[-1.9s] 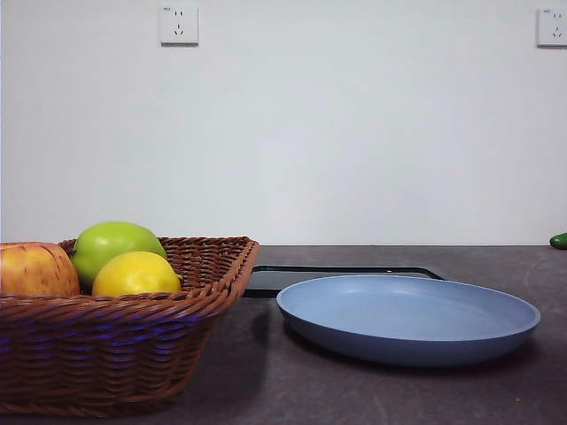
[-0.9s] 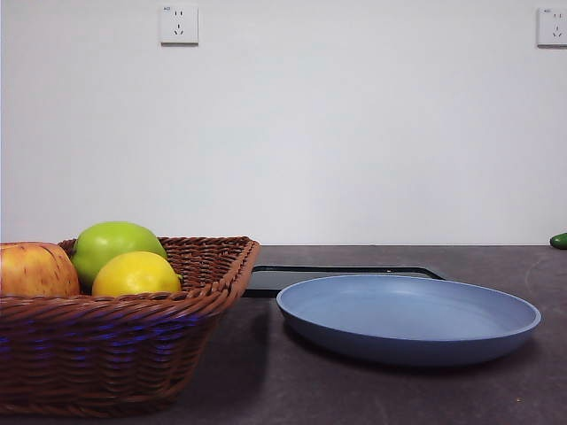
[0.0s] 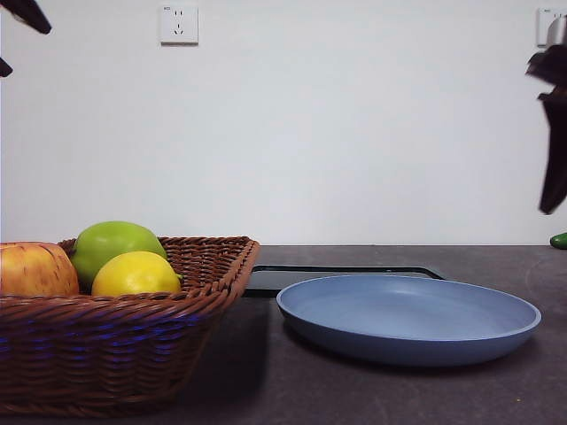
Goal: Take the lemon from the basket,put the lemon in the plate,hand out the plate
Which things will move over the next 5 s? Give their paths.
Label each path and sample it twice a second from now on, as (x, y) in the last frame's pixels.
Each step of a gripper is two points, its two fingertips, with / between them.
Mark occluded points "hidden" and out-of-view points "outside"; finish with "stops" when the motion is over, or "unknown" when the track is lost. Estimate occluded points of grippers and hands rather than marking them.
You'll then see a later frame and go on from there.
yellow lemon: (136, 287) (136, 287) (136, 287) (136, 287) (136, 287) (138, 286) (197, 231) (353, 101) (386, 153) (399, 172) (397, 200)
blue plate: (408, 320) (408, 320) (402, 315) (421, 228) (429, 184) (432, 186) (429, 193) (418, 208) (402, 206) (393, 211) (385, 223)
left gripper: (49, 31)/(12, 72) (55, 26)/(11, 74) (57, 26)/(12, 76) (117, 47)/(59, 116) (186, 197)/(108, 234) (174, 272)/(92, 292) (240, 231)/(159, 248) (392, 87)/(319, 120) (409, 124)/(330, 142) (334, 46)/(257, 50) (293, 3)/(217, 0)
right gripper: (544, 212)/(565, 230) (484, 292)/(538, 311) (498, 305)/(509, 306) (518, 221)/(530, 222) (530, 177)/(541, 180) (533, 177)/(544, 180) (531, 184)/(543, 187) (522, 199)/(533, 202) (508, 198)/(518, 201) (493, 202)/(503, 204) (473, 215)/(481, 216)

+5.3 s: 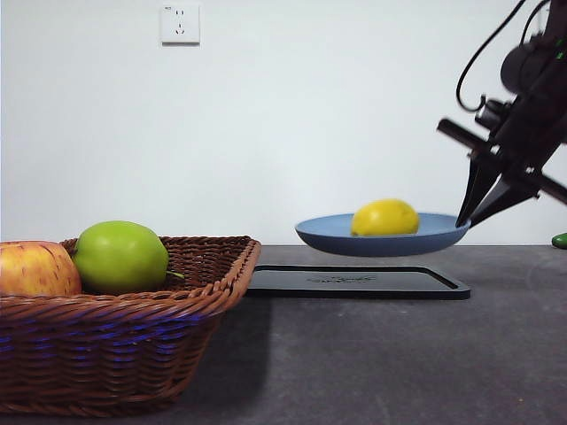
yellow lemon: (384, 220) (353, 253) (325, 253) stops
blue plate: (383, 234) (378, 270) stops
right gripper: (458, 227)/(466, 228) (442, 255)/(460, 266) (473, 138)/(485, 142) (493, 1)/(501, 1) outside (524, 50)/(529, 59) (521, 42)/(525, 51) stops

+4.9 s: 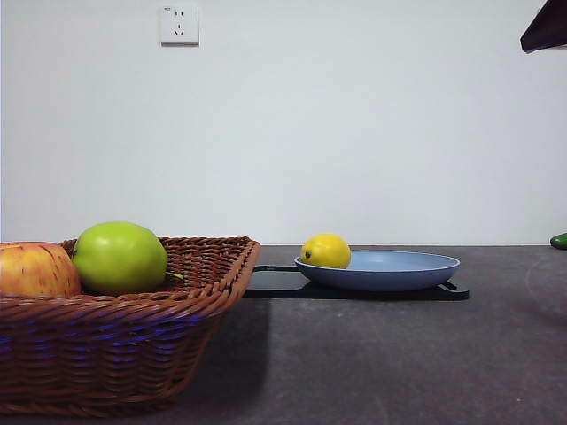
right gripper: (521, 42)/(525, 51) (527, 39)/(531, 49) (552, 29)/(555, 38) outside outside outside outside outside outside outside outside

